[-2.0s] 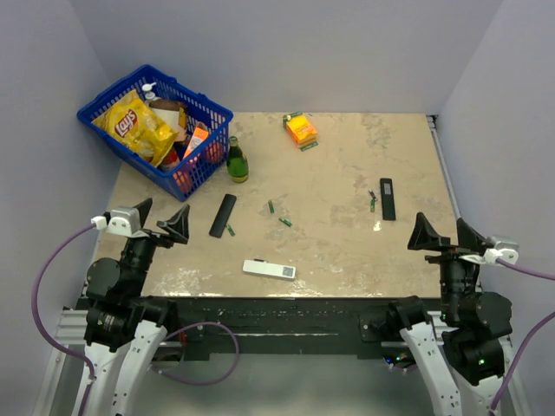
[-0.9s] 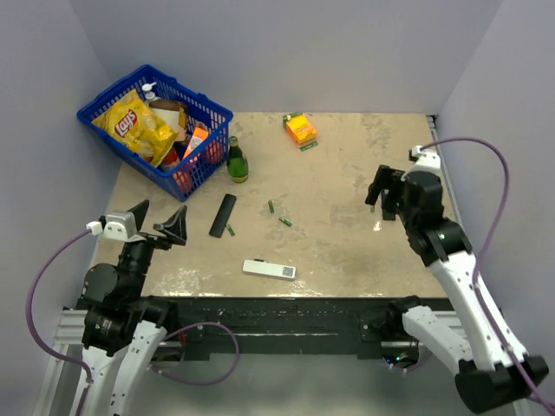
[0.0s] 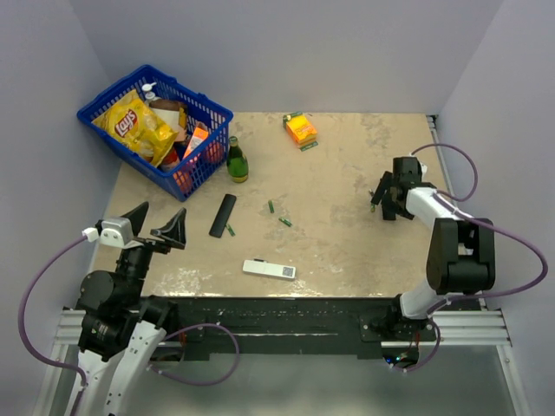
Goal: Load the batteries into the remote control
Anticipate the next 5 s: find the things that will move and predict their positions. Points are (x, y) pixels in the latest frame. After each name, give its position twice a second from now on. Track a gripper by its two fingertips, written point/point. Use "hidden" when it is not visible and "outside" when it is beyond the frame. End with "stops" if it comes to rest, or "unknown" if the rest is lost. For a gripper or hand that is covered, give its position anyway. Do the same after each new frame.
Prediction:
black remote control: (388, 198) (387, 204) (386, 209) (385, 214) (384, 218) (383, 218) (382, 218) (384, 219) (388, 220) (340, 213) (307, 219)
black battery cover: (388, 211) (387, 216) (385, 221) (384, 226) (382, 231) (382, 231) (380, 229) (381, 231) (385, 232) (340, 229) (311, 235)
robot's left gripper: (148, 201)/(183, 207) (150, 201)/(184, 207) (152, 201)/(186, 207) (182, 198)/(212, 207) (223, 201)/(244, 211) (210, 192)/(235, 206) (204, 198)/(231, 212) (207, 199)/(233, 213) (235, 210)/(253, 222) (262, 214)/(276, 220) (282, 207)/(296, 209)
robot's right gripper: (379, 203)/(401, 213) (379, 204)/(398, 212) (384, 204)/(396, 209) (389, 209)/(400, 214) (381, 206)/(391, 210) (371, 223)/(395, 233) (372, 218)/(392, 224) (378, 215)/(388, 218) (385, 218)/(396, 223) (331, 215)/(342, 215) (301, 223)/(311, 220)

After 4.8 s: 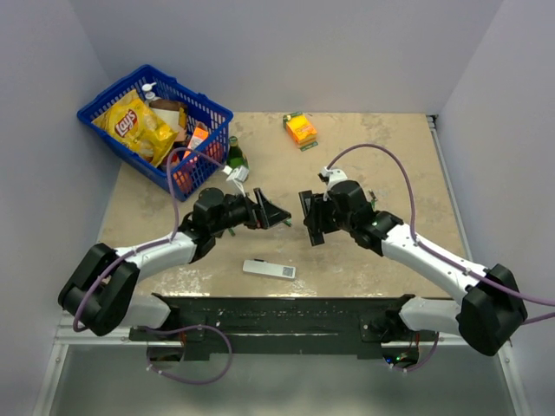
black remote control: (311, 218) (299, 222) (295, 223) (283, 205) (259, 188) (253, 192) (255, 199) (253, 201) (250, 199) (241, 193) (238, 192)
black battery cover: (315, 233) (304, 238) (299, 239) (288, 223) (265, 207) (258, 211) (259, 218) (258, 220) (254, 218) (247, 210) (245, 209)
robot's left gripper: (276, 212)/(290, 214) (285, 204)/(302, 204) (294, 207)/(303, 208) (300, 202)/(303, 203) (258, 162)/(260, 163) (256, 176)/(258, 177) (261, 183)/(263, 184) (260, 183)/(261, 184) (256, 183)/(257, 184) (242, 171)/(245, 172) (239, 175)/(241, 175)
robot's right gripper: (306, 221)/(317, 218) (291, 228)/(301, 224) (290, 226)/(300, 222) (284, 225)/(304, 220) (278, 214)/(296, 208) (255, 216)/(267, 208) (253, 214)/(261, 209) (254, 215)/(255, 213) (252, 215)/(255, 213) (247, 203)/(266, 193) (236, 211)/(258, 199)

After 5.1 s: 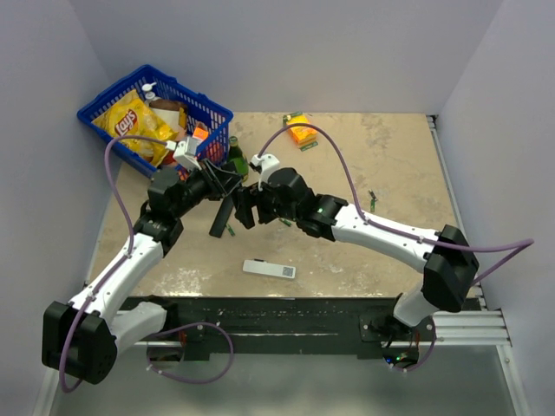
black remote control: (238, 192) (238, 192) (238, 192) (238, 192) (233, 195) (229, 199) (227, 200) (225, 199) (213, 179) (213, 180) (211, 187)
black battery cover: (245, 209) (245, 209) (245, 209) (245, 209) (240, 212) (236, 217) (234, 218) (234, 222) (245, 251) (301, 230) (313, 237)
robot's left gripper: (238, 175)/(241, 175) (239, 175)/(241, 175) (239, 176)/(242, 175) (239, 177)/(242, 176) (237, 179)/(240, 179) (229, 184)/(232, 183) (226, 186)/(228, 185) (224, 186)/(227, 186) (212, 165)/(215, 164) (211, 162)/(214, 162) (211, 168)/(214, 169)
robot's right gripper: (236, 215)/(257, 203) (234, 208)/(252, 197) (234, 207)/(249, 199) (233, 204)/(244, 198) (233, 208)/(243, 202) (227, 215)/(238, 208) (225, 217)/(235, 210) (224, 218)/(234, 212) (236, 248)/(245, 240) (291, 222)/(301, 219) (317, 235)/(328, 233)

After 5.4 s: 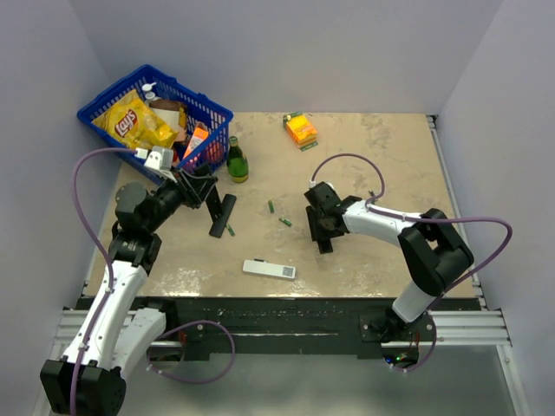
green battery: hidden hidden hidden (372, 205) (372, 205) (372, 205) (370, 205) (352, 214) (350, 217) stops
robot's right gripper: (316, 237)/(329, 234) (310, 231)/(338, 225) (332, 206)/(361, 206) (370, 197)/(383, 199) (371, 203)/(377, 204) (370, 204)/(375, 205) (369, 205)/(371, 205) (350, 215)/(352, 215) (346, 221)/(352, 220) (344, 218)/(352, 217) (344, 217)/(350, 216)

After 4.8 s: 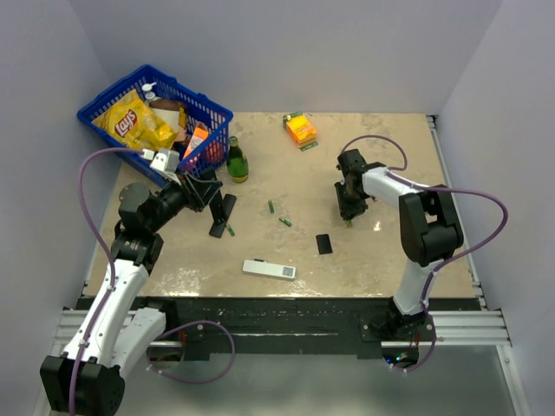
green battery: (349, 222) (347, 221) (345, 219) (314, 205) (259, 209) (226, 216) (224, 217) (223, 218) hidden hidden hidden
robot's right gripper: (344, 218)/(350, 217) (344, 216)/(348, 215) (345, 215)/(347, 215) (311, 191)/(314, 190) (251, 201)/(253, 200) (225, 210)/(226, 208) (221, 213)/(223, 211) (220, 211)/(222, 209) (220, 214)/(221, 213) (218, 208)/(220, 207) (221, 210)/(222, 208)

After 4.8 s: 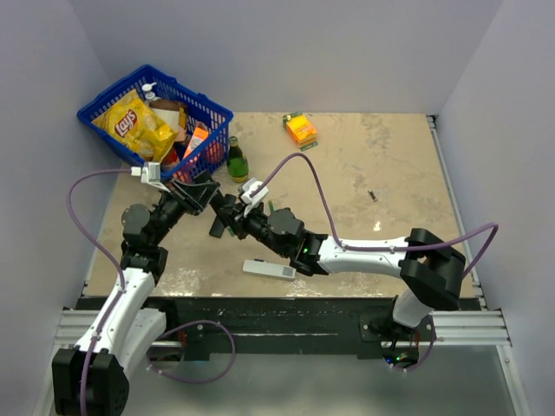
robot's right gripper: (219, 210)/(221, 209) (221, 211)/(223, 209) (221, 212)/(223, 210) (221, 212)/(224, 210) (220, 212)/(225, 207) (219, 211)/(226, 206) (217, 215)/(227, 206) (215, 215)/(229, 203) (215, 215)/(230, 201) (217, 217)/(232, 201) (218, 217)/(234, 201)

